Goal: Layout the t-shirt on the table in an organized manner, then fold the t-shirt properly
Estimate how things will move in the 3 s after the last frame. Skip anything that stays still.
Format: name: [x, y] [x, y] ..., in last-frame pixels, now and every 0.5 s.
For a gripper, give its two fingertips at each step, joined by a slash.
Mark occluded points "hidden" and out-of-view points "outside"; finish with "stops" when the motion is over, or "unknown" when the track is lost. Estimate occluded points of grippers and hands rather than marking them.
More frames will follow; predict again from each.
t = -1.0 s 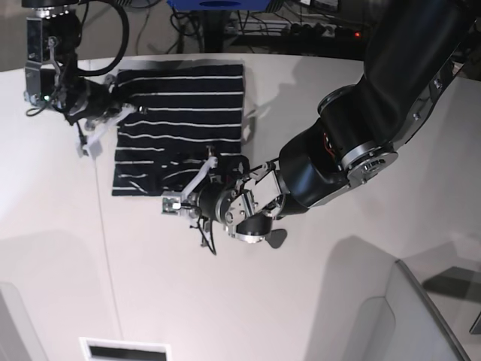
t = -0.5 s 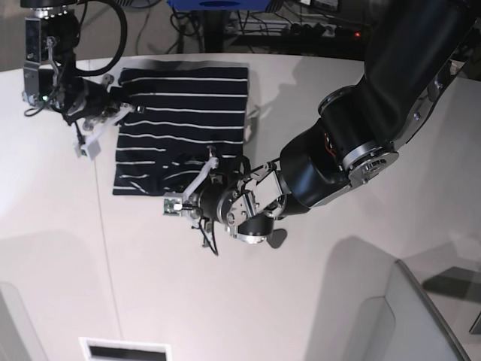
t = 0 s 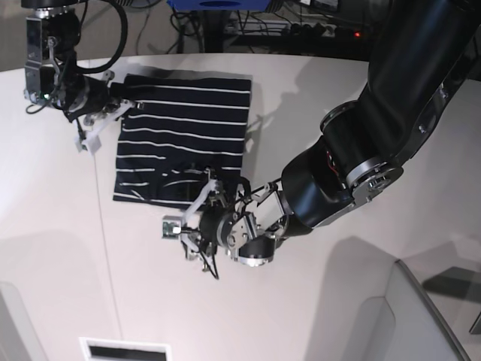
robot's left gripper: [182, 225]/[183, 195] [175, 298]/[160, 254] [271, 212]/[271, 212] [318, 75]/[318, 75] outside outside [305, 8]/[305, 8]
robot's right gripper: [136, 112]/[135, 112] [113, 120]/[113, 120] [68, 112]/[68, 112] [71, 8]/[71, 8] outside [113, 1]/[113, 1] [142, 3]/[141, 3]

